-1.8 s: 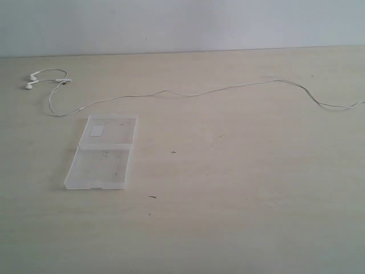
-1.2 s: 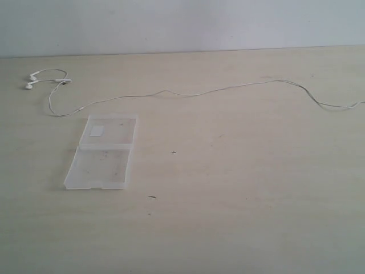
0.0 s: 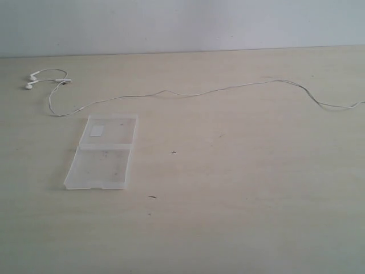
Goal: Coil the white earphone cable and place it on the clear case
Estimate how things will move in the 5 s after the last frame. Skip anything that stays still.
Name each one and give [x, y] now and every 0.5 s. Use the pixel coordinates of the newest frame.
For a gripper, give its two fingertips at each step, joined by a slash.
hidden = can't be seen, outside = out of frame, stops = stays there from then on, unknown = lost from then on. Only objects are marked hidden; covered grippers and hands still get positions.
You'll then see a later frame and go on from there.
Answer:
robot's left gripper: outside outside outside [93, 45]/[93, 45] [125, 29]/[125, 29] [153, 40]/[153, 40] [164, 46]/[164, 46] [160, 44]/[164, 57] [160, 51]/[164, 72] [160, 81]/[163, 101] [163, 80]/[168, 99]

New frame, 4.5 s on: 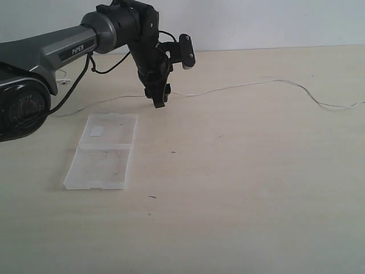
white earphone cable: [171, 92] [171, 92] [171, 92] [171, 92] [171, 90] [170, 78] [167, 66] [171, 60] [180, 58] [179, 66] [173, 78]
robot's left gripper: [160, 81]/[163, 101] [163, 80]/[168, 99] [164, 78]/[168, 98] [164, 78]/[168, 97] [165, 91]/[165, 91] [164, 41]/[165, 41] outside outside outside outside outside

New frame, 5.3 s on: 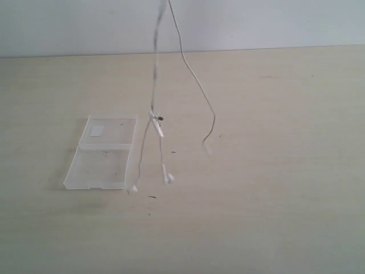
white earphone cable: [170, 86] [172, 65] [174, 65] [172, 58] [175, 63] [186, 86] [176, 74] [179, 75] [180, 77] [190, 82] [187, 79]
robot's right gripper: outside outside outside outside outside outside outside [223, 19]/outside [185, 40]/[193, 12] [159, 47]/[168, 26] [163, 36]/[164, 35]

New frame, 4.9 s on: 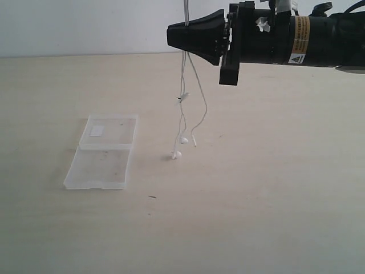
white earphone cable: [188, 79] [185, 80] [189, 80] [220, 72] [245, 64] [245, 58] [245, 53] [243, 56] [240, 59] [233, 60] [226, 62]
robot's left gripper: outside outside outside outside outside [169, 37]/[170, 37] [165, 75]/[176, 90] [167, 70]/[183, 96] [185, 19]/[193, 25] [187, 50]/[192, 62] [216, 49]/[221, 65]
robot's right gripper: [163, 35]/[164, 35] [161, 47]/[166, 33] [164, 46]/[166, 40] [183, 39]/[183, 38] [248, 6]/[249, 6] [256, 5]/[257, 5] [257, 5]/[258, 5] [257, 5]/[258, 5] [237, 6]/[237, 6] [229, 8]/[230, 8] [226, 7]/[227, 7]

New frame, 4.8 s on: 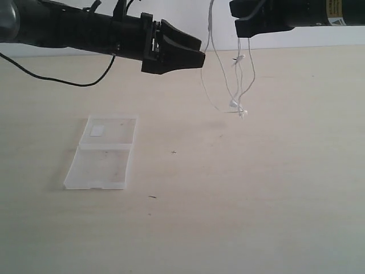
white earphone cable: [229, 60] [221, 66] [220, 64] [227, 65] [229, 65] [233, 65] [235, 64] [235, 62] [236, 60] [235, 61] [232, 59]
robot's left gripper: [202, 46]/[207, 60] [231, 64]/[236, 80] [237, 58]/[247, 74] [252, 63]/[264, 80] [256, 67]/[266, 81] [257, 69]/[264, 79] [255, 71]/[262, 81] [255, 71]/[261, 81] [256, 63]/[264, 72] [257, 72]/[258, 72] [249, 68]/[249, 68]
robot's right gripper: [227, 8]/[228, 8] [226, 7]/[227, 7] [222, 5]/[223, 5] [218, 2]/[218, 2] [219, 2]/[220, 2] [232, 3]/[233, 3] outside outside outside outside [276, 1]/[276, 1]

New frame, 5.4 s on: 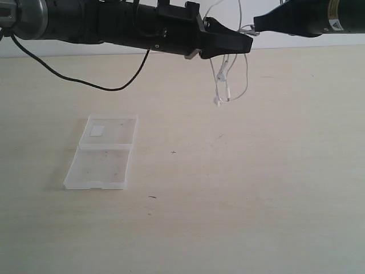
white earphone cable: [229, 50] [215, 45] [196, 46] [145, 72] [104, 105] [101, 129] [98, 131] [95, 132] [96, 135] [101, 140] [106, 145]
robot's left gripper: [253, 46]/[253, 46] [226, 22]/[226, 22] [214, 32]/[215, 32] [169, 82]/[170, 81] [121, 97]/[122, 97] [119, 131]/[120, 131] [120, 145]/[120, 145] [108, 127]/[109, 127] [111, 129]/[112, 129] [113, 129]/[113, 129] [122, 137]/[122, 137]
robot's right gripper: [275, 17]/[275, 16] [255, 18]/[267, 15] [243, 16]/[264, 11] outside outside outside outside stops

